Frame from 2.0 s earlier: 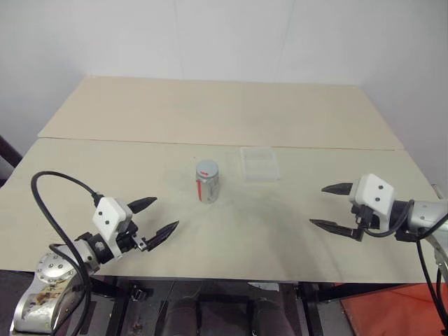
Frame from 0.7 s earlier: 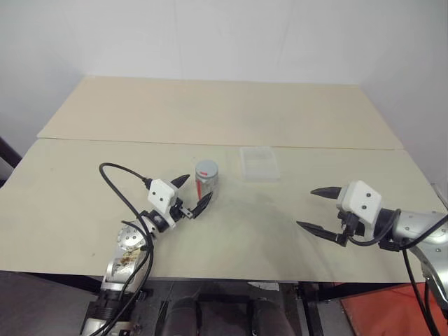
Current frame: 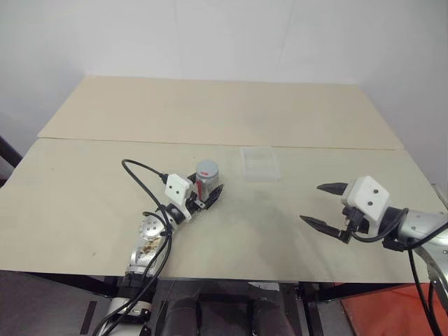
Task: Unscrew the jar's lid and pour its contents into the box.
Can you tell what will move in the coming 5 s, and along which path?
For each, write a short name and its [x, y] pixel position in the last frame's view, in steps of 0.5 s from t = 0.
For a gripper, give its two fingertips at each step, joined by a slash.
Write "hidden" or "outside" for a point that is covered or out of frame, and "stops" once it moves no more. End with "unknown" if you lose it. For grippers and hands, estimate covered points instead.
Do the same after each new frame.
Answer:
silver jar with red stripe: [208, 184] [209, 184] [211, 180] [215, 181] [219, 184] [223, 188] [228, 192] [231, 191] [223, 182] stops
gray lid with red mark: [207, 169] [208, 169] [211, 165] [215, 167] [219, 171] [223, 176] [228, 182] [232, 181] [223, 170] stops
left gripper: [202, 170]/[223, 184] [206, 174]/[220, 182] [209, 170]/[223, 180] [212, 171]/[226, 182] [215, 174]/[230, 185] [220, 178]/[235, 192] [225, 183]/[240, 199] [228, 182]/[244, 199] [218, 174]/[236, 189] stops
right gripper: [316, 187]/[300, 216] [306, 176]/[288, 205] [234, 155]/[213, 180] [224, 156]/[206, 175] [219, 159]/[204, 176] [220, 164]/[215, 190] [221, 170]/[225, 203] [228, 166]/[229, 201] [230, 149]/[204, 176] [228, 152]/[205, 175] [227, 155]/[205, 174]

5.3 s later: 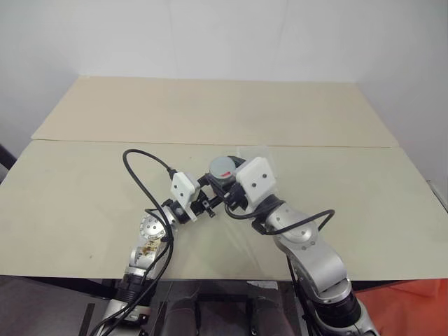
silver jar with red stripe: [222, 180] [221, 185] [222, 189] [224, 191] stops
gray lid with red mark: [223, 168] [221, 174] [221, 179] [223, 181] stops
left gripper: [218, 172]/[234, 188] [217, 176]/[234, 193] [218, 180]/[234, 197] [220, 182]/[235, 200] [222, 182]/[237, 200] stops
right gripper: [225, 157]/[205, 174] [219, 162]/[206, 183] [213, 167]/[210, 193] [209, 171]/[216, 199] [219, 165]/[224, 199] [218, 157]/[218, 195] [221, 156]/[217, 193] [229, 158]/[227, 196] [237, 161]/[237, 200] [219, 157]/[211, 194] [223, 158]/[215, 193]

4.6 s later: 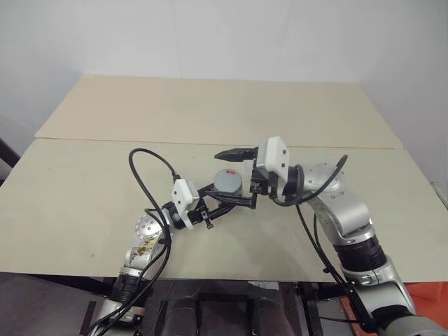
gray lid with red mark: [227, 181] [226, 180] [223, 179] [224, 180] [224, 179] [222, 174] [222, 174] [222, 174] [223, 174] [226, 174] [249, 165]
left gripper: [225, 182]/[241, 200] [223, 181]/[238, 198] [221, 181]/[237, 196] [221, 181]/[237, 196] [221, 180]/[236, 195] [218, 176]/[233, 191] [217, 175]/[233, 190] [217, 175]/[233, 190] [218, 176]/[234, 192] stops
right gripper: [214, 156]/[205, 192] [225, 158]/[218, 194] [239, 157]/[232, 191] [244, 161]/[236, 195] [243, 162]/[232, 196] [232, 158]/[208, 184] [232, 156]/[205, 181] [228, 159]/[206, 180] [226, 162]/[208, 181] [227, 161]/[213, 182] [252, 154]/[236, 172]

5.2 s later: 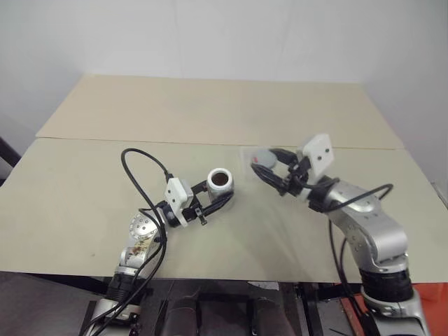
silver jar with red stripe: [221, 189] [218, 176] [230, 161] [244, 144] [258, 128] [249, 124] [233, 123] [217, 151] [212, 162] stops
gray lid with red mark: [264, 160] [290, 207] stops
left gripper: [217, 178]/[233, 193] [216, 168]/[231, 180] [228, 154]/[242, 162] [244, 140]/[255, 143] [259, 126]/[269, 124] [252, 122]/[257, 115] [236, 122]/[240, 112] [213, 145]/[228, 151] [206, 155]/[222, 161] [205, 158]/[223, 166] [204, 161]/[225, 173]
right gripper: [269, 150]/[251, 165] [295, 198]/[279, 210] [297, 193]/[277, 205] [297, 186]/[273, 198] [297, 179]/[270, 191] [302, 177]/[274, 188] [304, 176]/[275, 187] [297, 177]/[269, 189] [293, 179]/[266, 192] stops

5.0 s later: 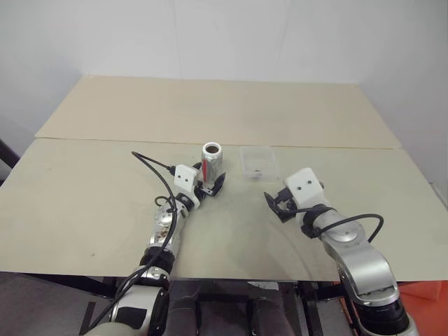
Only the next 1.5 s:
left gripper: [204, 161]/[225, 173] [186, 172]/[210, 187] [159, 187]/[182, 213] [144, 198]/[170, 223]
right gripper: [290, 179]/[264, 192] [294, 181]/[270, 198] [319, 191]/[304, 222] [331, 201]/[325, 237]

